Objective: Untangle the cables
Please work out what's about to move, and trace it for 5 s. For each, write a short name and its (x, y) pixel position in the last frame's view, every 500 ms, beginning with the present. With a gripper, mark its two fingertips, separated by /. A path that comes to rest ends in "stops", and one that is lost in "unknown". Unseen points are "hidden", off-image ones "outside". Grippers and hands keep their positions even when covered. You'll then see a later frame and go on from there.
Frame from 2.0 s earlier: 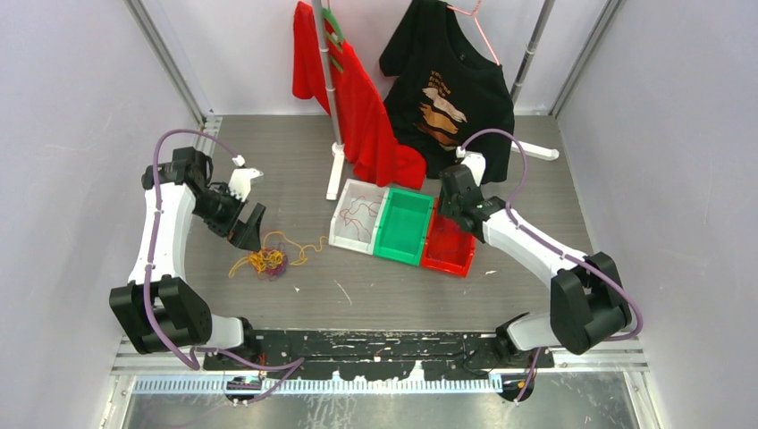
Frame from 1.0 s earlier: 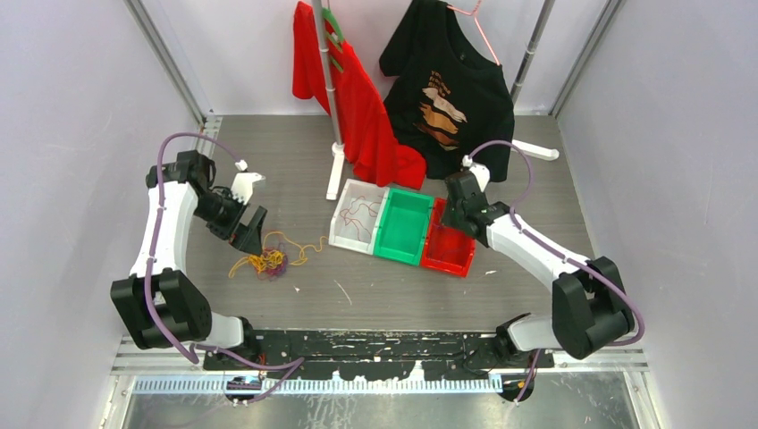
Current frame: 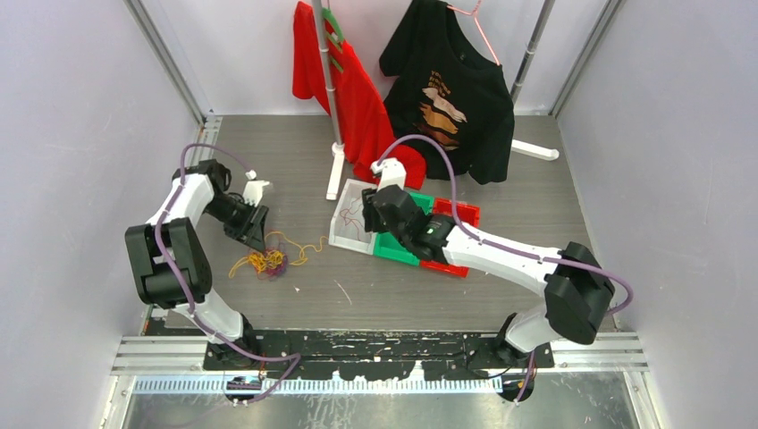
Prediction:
red cable: (272, 260) (272, 260) (272, 260) (272, 260) (272, 259) (271, 257) (272, 255) (273, 251) (274, 246) (275, 239) (274, 229)
robot's left gripper: (256, 247)/(265, 250) (258, 251)/(265, 253) (241, 262)/(256, 267) (244, 257)/(254, 255) (254, 254)/(258, 253) (265, 236)/(266, 236) (249, 247)/(266, 251) (264, 250)/(267, 250) (268, 235)/(269, 235) (269, 223)/(269, 223) (268, 222)/(268, 223)
robot's right gripper: (365, 212)/(381, 208) (345, 227)/(356, 222) (336, 233)/(346, 228) (333, 234)/(342, 230) (338, 235)/(343, 233) (342, 233)/(344, 232) (341, 235)/(350, 230) (345, 235)/(349, 233) (346, 234)/(348, 234) (322, 233)/(341, 224) (279, 225)/(301, 213)

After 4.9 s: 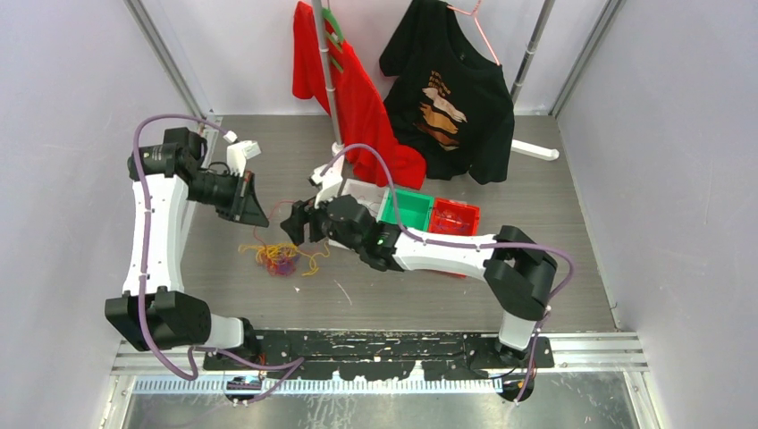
red cable: (275, 230) (272, 220) (267, 211) (260, 198) (249, 179) (229, 159) (206, 138) (183, 116) (166, 115) (154, 129) (167, 135)
yellow cable: (281, 254) (280, 254) (278, 254) (280, 258) (279, 259) (274, 258) (270, 257) (267, 256) (263, 265) (259, 282) (255, 288)
purple cable: (281, 262) (281, 261) (281, 258) (281, 259) (278, 261) (272, 261) (271, 258) (269, 255) (262, 261) (251, 275) (245, 279)
robot's left gripper: (268, 222)/(269, 222) (263, 215)/(264, 215) (249, 197)/(250, 197) (245, 184)/(245, 185) (233, 159)/(234, 159) (205, 131)/(206, 131) (175, 99)/(176, 100) (145, 67)/(146, 67) outside outside outside
robot's right gripper: (282, 225)/(304, 212) (273, 233)/(295, 220) (288, 253)/(306, 238) (244, 239)/(260, 222) (250, 247)/(264, 235) (261, 255)/(276, 243) (264, 257)/(278, 245) (272, 259)/(287, 248) (275, 260)/(290, 249) (271, 256)/(288, 240) (232, 262)/(244, 237)

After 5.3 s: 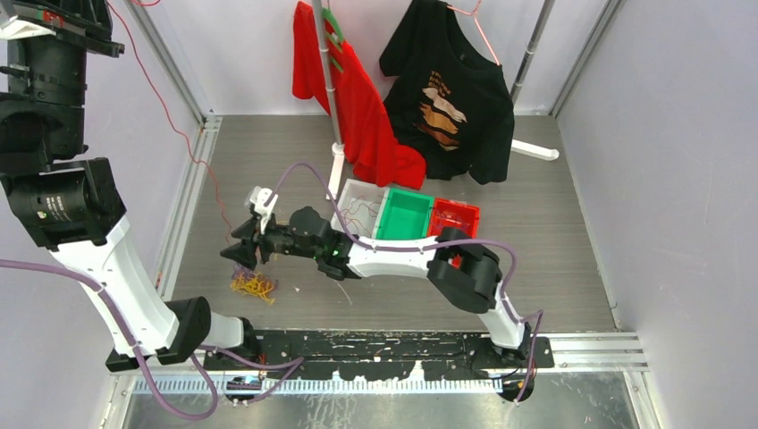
red cable: (187, 133) (198, 119) (255, 176) (271, 204) (280, 226) (286, 239) stops
yellow cable: (253, 286) (262, 264) (282, 242) (292, 242) (299, 247) stops
purple cable: (244, 276) (261, 250) (274, 227) (281, 229) (288, 236) stops
robot's left gripper: outside (136, 20)/(137, 20) (247, 176)/(248, 176) (273, 203)/(278, 207) (265, 196)/(274, 202) (270, 209)/(278, 215) (277, 237)/(295, 259) (279, 226)/(292, 233) (289, 219)/(294, 221) (286, 215)/(293, 218) (290, 210)/(290, 210)
robot's right gripper: (222, 251)/(231, 234) (245, 204)/(245, 204) (249, 191)/(249, 191) (259, 201)/(259, 201) (267, 195)/(267, 195) (270, 198)/(270, 198) (306, 203)/(313, 198) (311, 206)/(316, 202) stops

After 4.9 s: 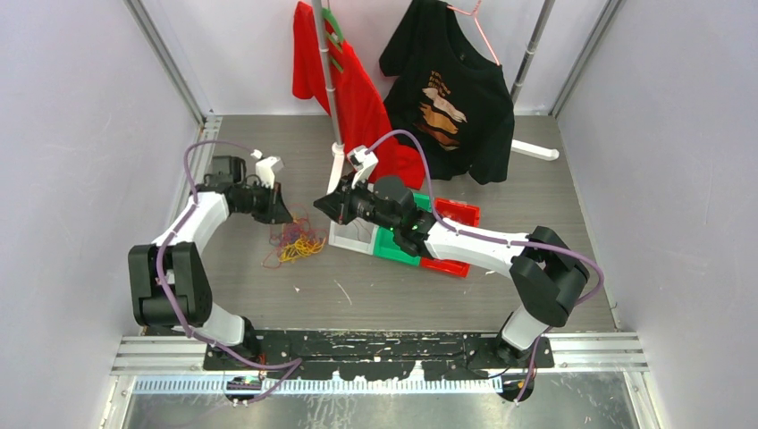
red cable: (288, 239) (288, 239) (287, 234) (286, 222) (284, 209) (281, 213) (278, 218) (276, 191) (265, 173) (254, 185) (267, 218)
yellow cable: (302, 247) (302, 247) (302, 245) (301, 243) (300, 240) (292, 255) (294, 266) (306, 260) (310, 255) (309, 253) (309, 249)
purple cable: (291, 237) (291, 237) (291, 234) (291, 228) (291, 223) (288, 236) (292, 252) (308, 259) (317, 260) (319, 258) (321, 254)
robot's left gripper: (291, 218)/(292, 218) (268, 173)/(282, 182) (279, 219)/(297, 222) (295, 214)/(296, 215) (283, 180)/(283, 180) (274, 178)/(275, 178) (274, 186)/(275, 186) (261, 159)/(261, 159) (215, 111)/(216, 112) (197, 112)/(198, 112) (236, 171)/(238, 172)
robot's right gripper: (315, 203)/(316, 202) (312, 209)/(321, 203) (313, 212)/(323, 204) (314, 209)/(319, 205) (311, 211)/(323, 202) (289, 211)/(306, 196) (270, 211)/(288, 196) (277, 217)/(295, 204) (287, 231)/(304, 219) (293, 226)/(311, 212) (312, 219)/(328, 205)

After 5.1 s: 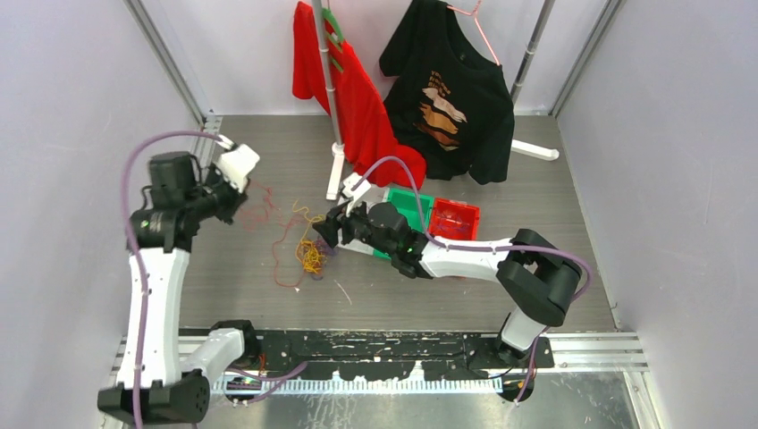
red cable: (270, 225) (269, 265) (265, 240) (262, 215) (258, 190) (260, 187) (262, 184) (265, 180) (276, 173) (297, 171) (328, 194)
yellow cable: (309, 248) (309, 248) (309, 248) (308, 248) (308, 248) (297, 248) (285, 248) (276, 247) stops
purple cable: (321, 254) (321, 254) (319, 253) (318, 253) (316, 252) (306, 251) (295, 249) (285, 248) stops
robot's left gripper: (246, 194)/(248, 195) (276, 255)/(282, 264) (265, 246)/(284, 270) (272, 254)/(272, 255) (238, 178)/(238, 179) (233, 148)/(233, 149) (224, 134)/(225, 135) (223, 129)/(223, 129) (228, 121)/(228, 122) (244, 120)/(244, 120) (303, 165)/(303, 166)
robot's right gripper: (314, 224)/(330, 210) (323, 228)/(338, 215) (323, 228)/(338, 215) (323, 226)/(337, 215) (317, 230)/(332, 214) (283, 237)/(297, 218) (276, 226)/(293, 207) (289, 207)/(302, 196) (293, 198)/(293, 198) (339, 128)/(339, 128) (360, 173)/(360, 173)

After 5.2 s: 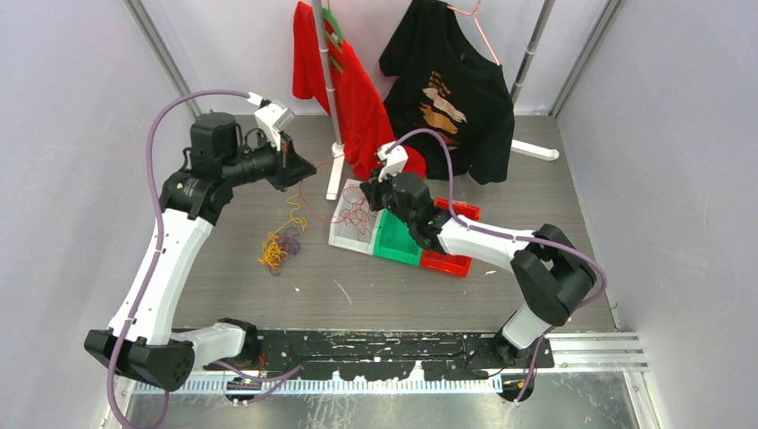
red cable: (342, 204) (350, 208) (356, 213) (360, 216) (361, 218) (360, 220) (360, 221) (359, 222) (359, 223) (356, 221) (352, 218)
robot's left gripper: (315, 167)/(316, 167) (321, 166)/(322, 166) (343, 176)/(344, 176) (361, 188)/(361, 189) (359, 195)/(372, 209) (327, 173)/(346, 191) (341, 184)/(348, 188) (351, 176)/(351, 176) (356, 198)/(356, 198) (356, 210)/(360, 214) (326, 166)/(348, 186)
robot's right gripper: (362, 185)/(362, 185) (366, 206)/(382, 200) (379, 194)/(396, 189) (392, 187)/(406, 185) (388, 182)/(402, 180) (381, 178)/(394, 176) (380, 200)/(391, 198) (372, 214)/(381, 211) (375, 207)/(384, 204) (398, 199)/(406, 197) (377, 202)/(390, 197)

